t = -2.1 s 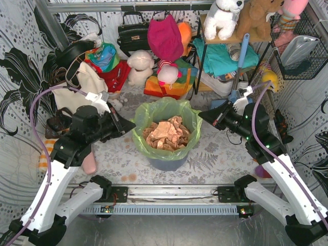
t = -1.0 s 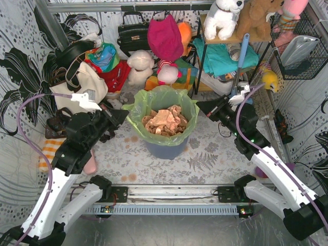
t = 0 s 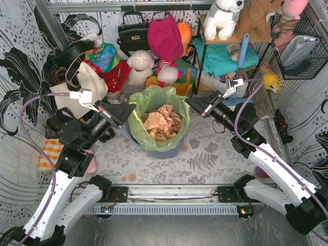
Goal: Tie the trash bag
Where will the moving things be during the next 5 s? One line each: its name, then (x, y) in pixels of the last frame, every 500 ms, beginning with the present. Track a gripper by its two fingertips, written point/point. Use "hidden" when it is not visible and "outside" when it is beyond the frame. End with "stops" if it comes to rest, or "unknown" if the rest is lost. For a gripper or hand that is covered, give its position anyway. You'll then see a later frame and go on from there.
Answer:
green plastic trash bag: (159, 119) (162, 125) (165, 130) (168, 130) (170, 130) (169, 130) (169, 131) (170, 130) (171, 132) (173, 134) (173, 134)
blue trash bin: (155, 127) (158, 130) (161, 134) (163, 135) (164, 136) (164, 136) (164, 136) (164, 136) (166, 136) stops
robot's left gripper: (136, 104)/(136, 104) (140, 111)/(140, 111) (150, 130)/(150, 130) (152, 131)/(152, 131) (152, 130)/(152, 130) (151, 130)/(151, 130) (152, 129)/(152, 129) (152, 129)/(152, 129) (151, 126)/(151, 126) (150, 141)/(150, 141) (148, 140)/(148, 140)
robot's right gripper: (185, 98)/(185, 98) (193, 114)/(193, 114) (199, 130)/(199, 130) (201, 134)/(203, 135) (202, 144)/(207, 149) (193, 147)/(198, 153) (189, 157)/(189, 157) (193, 149)/(193, 149) (190, 140)/(190, 140) (190, 149)/(190, 149) (191, 148)/(191, 148)

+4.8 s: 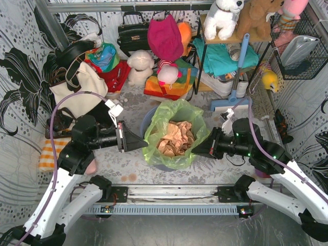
green plastic trash bag: (174, 135) (172, 133) (170, 131) (168, 129) (168, 126) (167, 124) (167, 123) (167, 123) (167, 123) (166, 122) (166, 120)
robot's left gripper: (149, 145)/(149, 145) (147, 140)/(147, 140) (145, 142)/(145, 142) (146, 128)/(146, 128) (145, 100)/(145, 100) (144, 96)/(145, 96) (144, 99)/(144, 99) (143, 99)/(143, 99) (143, 99)/(143, 99) (142, 97)/(142, 97) (134, 91)/(134, 91)
robot's right gripper: (191, 151)/(191, 151) (192, 148)/(192, 148) (191, 146)/(191, 146) (190, 131)/(190, 131) (186, 111)/(189, 112) (208, 112)/(219, 117) (197, 118)/(202, 127) (212, 101)/(214, 111) (203, 101)/(204, 104) (202, 84)/(202, 84) (204, 71)/(204, 71)

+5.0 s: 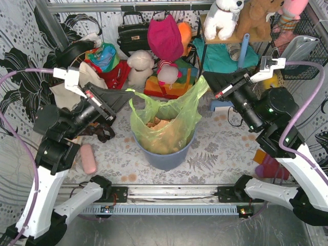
green plastic trash bag: (166, 120) (164, 120) (163, 120) (163, 120) (163, 120) (168, 120) (175, 120) (176, 119) (176, 119) (175, 118) (167, 118)
blue trash bin: (165, 135) (165, 135) (165, 135) (165, 135) (165, 135) (169, 135) (175, 133) (177, 133) (177, 133) (176, 134) (169, 139)
robot's left gripper: (133, 92)/(133, 92) (122, 102)/(129, 107) (128, 110)/(136, 115) (115, 113)/(126, 116) (139, 112)/(144, 116) (138, 77)/(139, 87) (140, 83)/(143, 92) (149, 92)/(150, 100) (163, 103)/(158, 112) (168, 90)/(166, 100) (150, 60)/(152, 70)
robot's right gripper: (205, 72)/(205, 72) (207, 91)/(214, 95) (188, 97)/(197, 99) (183, 94)/(190, 95) (184, 92)/(191, 94) (177, 66)/(182, 63) (179, 76)/(185, 71) (184, 89)/(191, 84) (179, 91)/(187, 85) (169, 86)/(174, 81) (174, 59)/(175, 57)

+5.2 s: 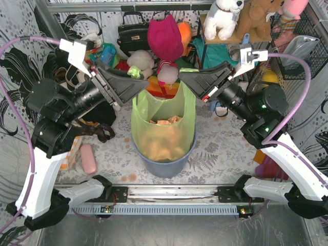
green plastic trash bag: (163, 120) (166, 118) (172, 117) (177, 115) (176, 111) (168, 123) (167, 109) (170, 110) (174, 112) (172, 107) (165, 112)
blue trash bin: (163, 143) (164, 142) (171, 137) (178, 133) (177, 133) (169, 145) (168, 137) (170, 135) (176, 133) (174, 132) (167, 133)
robot's left gripper: (142, 75)/(147, 81) (147, 68)/(152, 74) (145, 80)/(150, 87) (159, 87)/(161, 91) (158, 67)/(158, 68) (150, 84)/(150, 84) (136, 67)/(136, 67) (146, 70)/(146, 70) (140, 67)/(141, 68) (137, 56)/(138, 56) (133, 69)/(138, 73)
robot's right gripper: (180, 73)/(181, 72) (178, 64)/(179, 63) (184, 74)/(186, 73) (189, 78)/(191, 77) (187, 60)/(187, 60) (182, 77)/(182, 77) (186, 56)/(186, 56) (185, 69)/(185, 69) (187, 64)/(187, 64) (184, 56)/(184, 56) (179, 71)/(183, 69)

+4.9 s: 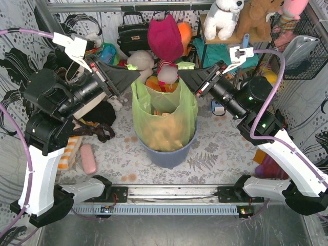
robot's left gripper: (134, 69)/(137, 71) (123, 63)/(132, 70) (142, 79)/(140, 91) (147, 87)/(147, 97) (183, 109)/(187, 123) (188, 108)/(198, 127) (180, 104)/(193, 123) (176, 97)/(190, 115) (172, 76)/(187, 93) (185, 74)/(193, 92) (187, 75)/(191, 88)
robot's right gripper: (180, 70)/(182, 69) (191, 66)/(198, 63) (202, 63)/(212, 55) (179, 77)/(192, 63) (187, 72)/(198, 59) (186, 75)/(194, 63) (185, 72)/(188, 65) (184, 66)/(184, 66) (185, 73)/(185, 73) (184, 77)/(184, 77) (185, 78)/(185, 78)

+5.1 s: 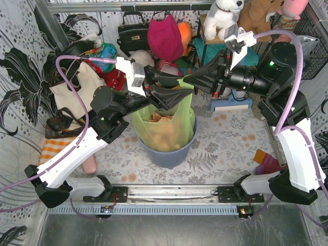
green plastic trash bag: (163, 115) (163, 115) (163, 115) (161, 118) (160, 122) (158, 124) (158, 125) (158, 125) (157, 123) (158, 120) (162, 119)
robot's left gripper: (187, 76)/(191, 87) (186, 75)/(191, 86) (191, 78)/(193, 83) (188, 84)/(188, 84) (177, 107)/(177, 107) (174, 121)/(174, 121) (169, 129)/(169, 129) (169, 129)/(169, 129) (168, 128)/(168, 128) (172, 114)/(172, 114) (167, 99)/(167, 99)
robot's right gripper: (184, 78)/(184, 78) (185, 79)/(185, 79) (185, 78)/(185, 78) (185, 79)/(187, 74) (175, 72)/(179, 59) (142, 84)/(146, 67) (121, 87)/(125, 67) (117, 88)/(120, 76) (117, 82)/(117, 82) (127, 73)/(127, 73) (157, 70)/(157, 70)

